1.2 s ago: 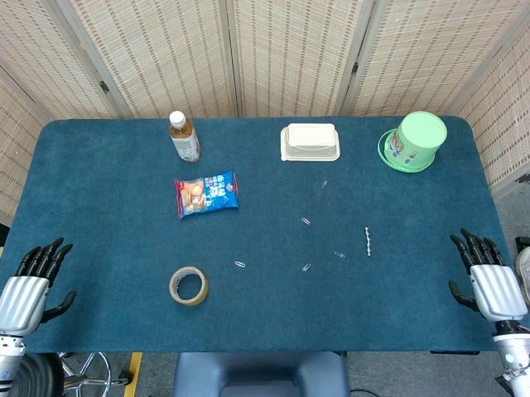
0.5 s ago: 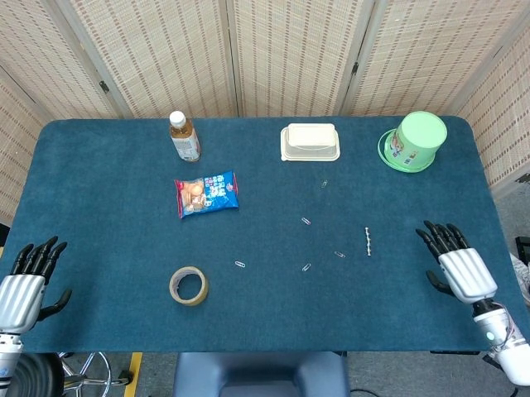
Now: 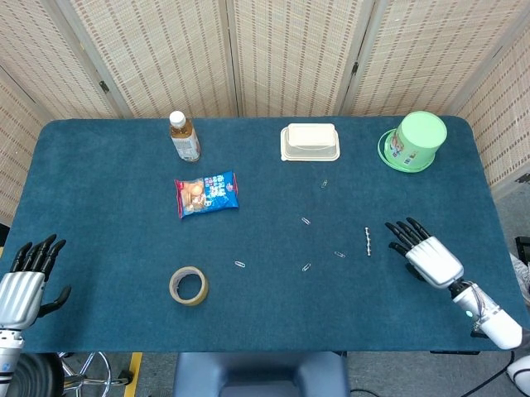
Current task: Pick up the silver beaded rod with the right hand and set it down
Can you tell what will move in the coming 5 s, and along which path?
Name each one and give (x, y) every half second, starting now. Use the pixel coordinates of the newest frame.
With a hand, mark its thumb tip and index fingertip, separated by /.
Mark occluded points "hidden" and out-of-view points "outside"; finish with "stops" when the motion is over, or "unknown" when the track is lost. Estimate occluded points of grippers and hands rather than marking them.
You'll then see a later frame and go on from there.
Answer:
silver beaded rod: (368, 241) (368, 241) (368, 241) (368, 241) (368, 241) (369, 242) (369, 241) (370, 239) (370, 238) (369, 237) (355, 244)
right robot hand: (407, 265)/(389, 245) (381, 259)/(366, 244) (371, 252)/(359, 241) (369, 250)/(359, 241) (367, 249)/(359, 241) (364, 246)/(360, 242) (364, 243)/(362, 239) (364, 241)/(362, 236) (364, 239)/(361, 235) (362, 237)/(361, 233) (354, 247)/(352, 242)

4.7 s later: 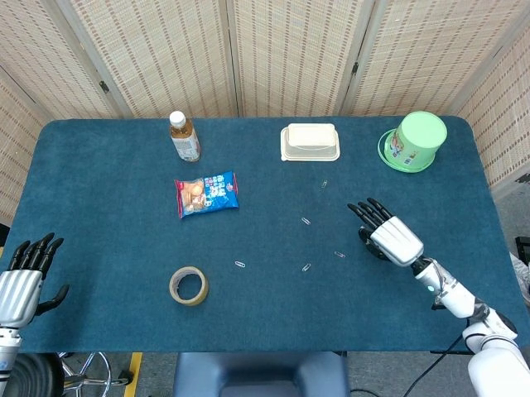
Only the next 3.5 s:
silver beaded rod: (369, 237) (345, 250) (346, 258) (351, 250) (372, 249) (387, 251) (383, 261) (378, 268)
metal paper clip: (340, 254) (340, 254) (340, 254) (345, 244) (366, 241) (382, 243) (386, 254) (385, 256)
right robot hand: (362, 237)/(360, 232) (349, 255)/(346, 249) (348, 261)/(345, 256) (354, 255)/(352, 249) (375, 255)/(372, 249) (390, 259)/(387, 252) (394, 255)/(376, 222) (417, 256)/(402, 217)

